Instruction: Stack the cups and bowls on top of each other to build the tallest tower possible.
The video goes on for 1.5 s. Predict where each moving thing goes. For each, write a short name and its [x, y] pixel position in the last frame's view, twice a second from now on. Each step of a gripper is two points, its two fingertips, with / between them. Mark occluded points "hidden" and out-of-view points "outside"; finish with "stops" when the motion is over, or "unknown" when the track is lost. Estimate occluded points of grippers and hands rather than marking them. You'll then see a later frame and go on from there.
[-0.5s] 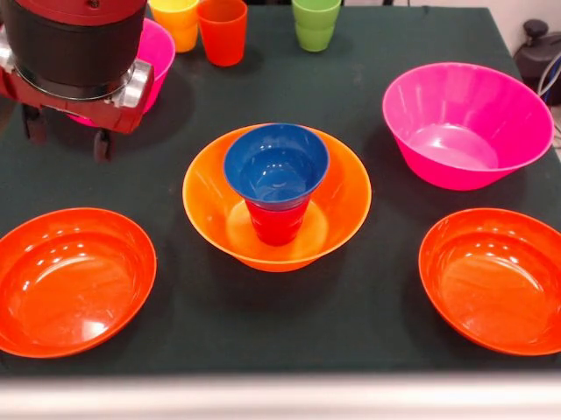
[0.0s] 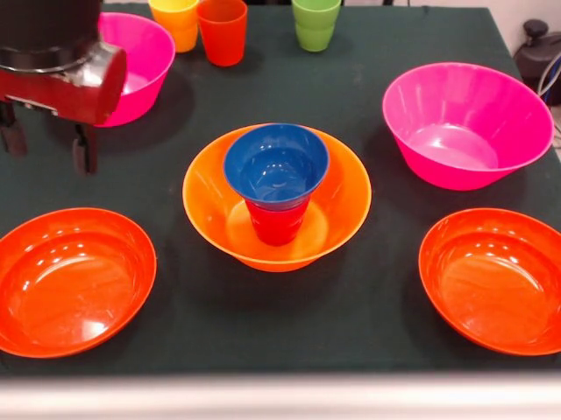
gripper: [75, 170]/[25, 156] [64, 151]/[10, 137] [117, 157]/[67, 146] [176, 140]/[131, 131]

